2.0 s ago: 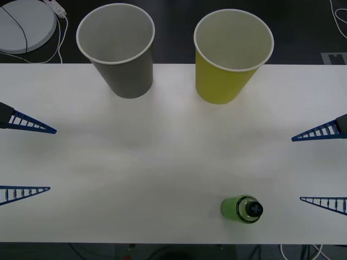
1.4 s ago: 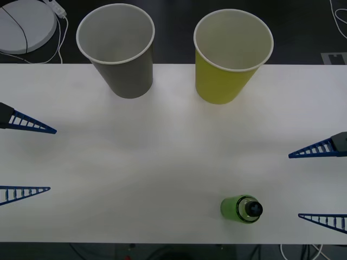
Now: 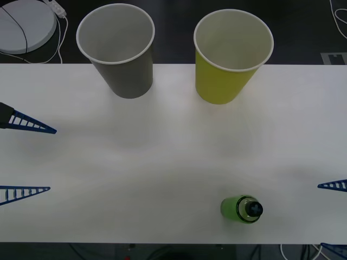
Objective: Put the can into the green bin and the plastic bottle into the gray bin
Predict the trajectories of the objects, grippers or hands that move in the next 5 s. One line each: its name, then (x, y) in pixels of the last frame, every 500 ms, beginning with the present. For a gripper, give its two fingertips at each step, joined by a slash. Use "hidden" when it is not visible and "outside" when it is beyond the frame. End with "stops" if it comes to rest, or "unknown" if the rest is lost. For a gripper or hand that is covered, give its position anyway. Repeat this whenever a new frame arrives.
green plastic bottle with black cap: (241, 209) (241, 209) (241, 209) (241, 209) (241, 209) (241, 209) (241, 209) (241, 209) (242, 209) (243, 208) (247, 204)
robot's right gripper: (324, 244)/(320, 189) (306, 246)/(306, 196) (291, 248)/(296, 203) (270, 244)/(278, 202) (259, 238)/(267, 195) (248, 228)/(257, 186) (237, 231)/(245, 188) (235, 228)/(242, 185) (235, 222)/(240, 190) (237, 211)/(239, 202) (241, 205)/(243, 197)

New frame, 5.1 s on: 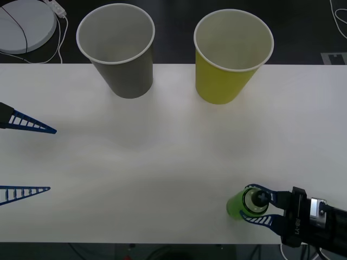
green plastic bottle with black cap: (247, 204) (248, 199) (248, 189) (245, 177) (242, 165) (239, 153) (239, 139) (240, 125) (235, 117) (229, 108) (224, 96)
robot's right gripper: (241, 205)/(243, 196) (240, 197)/(243, 189) (239, 184)/(242, 176) (237, 164)/(242, 157) (232, 154)/(236, 147) (228, 143)/(233, 136) (229, 126)/(233, 119) (226, 114)/(231, 108) (223, 106)/(228, 99) (215, 99)/(220, 93) (213, 86)/(218, 80)

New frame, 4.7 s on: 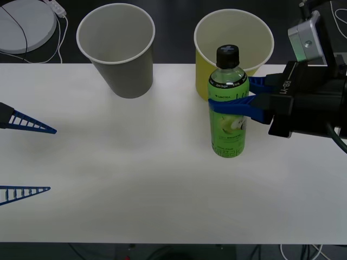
green plastic bottle with black cap: (228, 103) (223, 93) (209, 82) (183, 66) (171, 48) (161, 31) (152, 22) (143, 15) (129, 10) (117, 7) (110, 5)
robot's right gripper: (213, 94)/(218, 88) (208, 85)/(213, 78) (193, 74)/(198, 68) (165, 57)/(171, 51) (152, 35)/(159, 30) (142, 16)/(148, 11) (132, 7)/(139, 3) (124, 1)/outside outside outside outside

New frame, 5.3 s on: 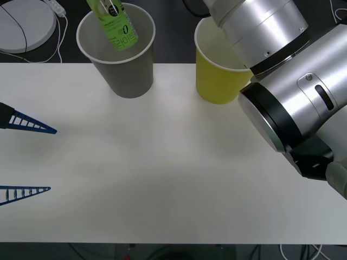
green plastic bottle with black cap: (106, 3) (112, 23) (117, 42) (119, 50) stops
robot's right gripper: outside outside outside (74, 2)/outside (91, 16)/outside (111, 39)/(134, 0) (142, 67)/(159, 24) (176, 97)/(186, 51) (202, 128)/(207, 80) (234, 150)/(235, 102) (257, 167)/(256, 119)

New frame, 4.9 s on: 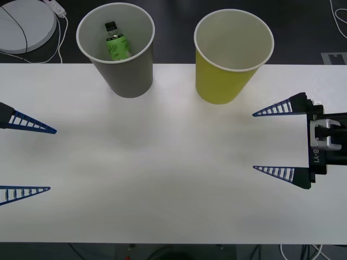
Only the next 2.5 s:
robot's right gripper: (255, 165)/(254, 117) (272, 182)/(268, 135) (284, 193)/(277, 144) (292, 200)/(285, 148) (293, 204)/(285, 150) unknown

